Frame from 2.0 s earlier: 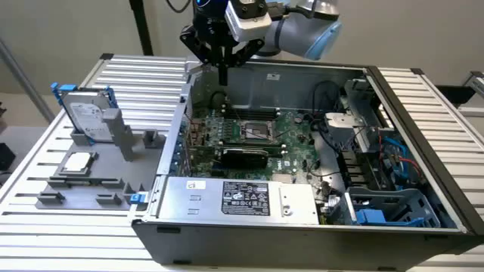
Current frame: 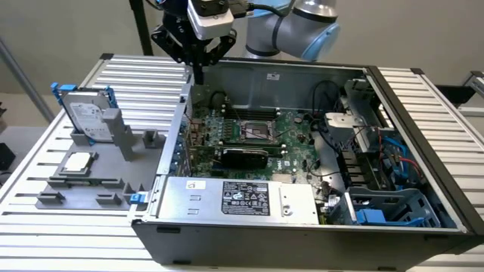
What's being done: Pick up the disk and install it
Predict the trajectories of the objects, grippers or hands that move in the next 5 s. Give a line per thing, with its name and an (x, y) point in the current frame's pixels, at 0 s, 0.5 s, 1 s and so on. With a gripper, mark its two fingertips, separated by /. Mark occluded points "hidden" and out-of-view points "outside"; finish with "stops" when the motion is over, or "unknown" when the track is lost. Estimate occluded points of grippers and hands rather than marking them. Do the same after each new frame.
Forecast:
gripper: (203, 82)/(203, 82) (190, 82)/(190, 82) (177, 81)/(177, 81) (164, 81)/(164, 81) (151, 80)/(151, 80) (138, 80)/(138, 80) (126, 78)/(125, 78) (114, 76)/(114, 76) (104, 75)/(103, 75) (94, 75)/(94, 75) (85, 75)/(84, 75)

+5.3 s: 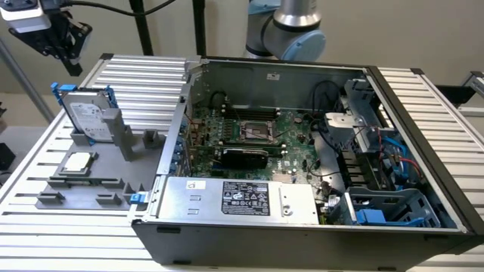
gripper: (79, 74)/(78, 74) (69, 72)/(68, 72) (64, 72)/(63, 72) stops

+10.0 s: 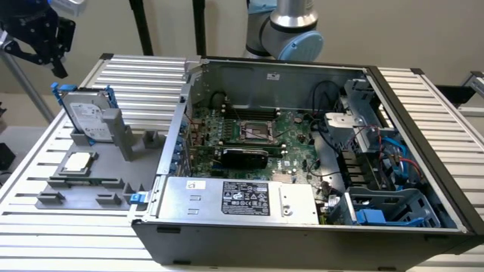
gripper: (62, 76)/(62, 76) (62, 77)/(62, 77) (62, 77)/(62, 77) (62, 77)/(62, 78) (62, 78)/(62, 78) (62, 78)/(62, 78) (62, 78)/(62, 79) (63, 78)/(63, 79) (65, 77)/(62, 81) (68, 74)/(60, 84) (70, 74)/(59, 87)

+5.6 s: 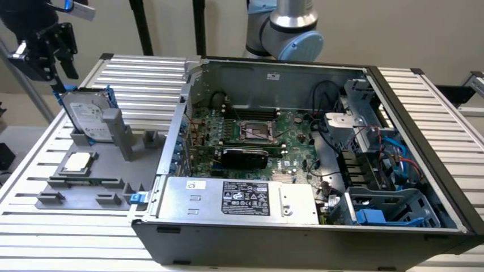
gripper: (73, 78)/(62, 92) (75, 82)/(64, 95) (76, 86)/(66, 99) (78, 89)/(68, 102) (79, 93)/(70, 106) (81, 96)/(71, 109) (81, 97)/(72, 111) stops

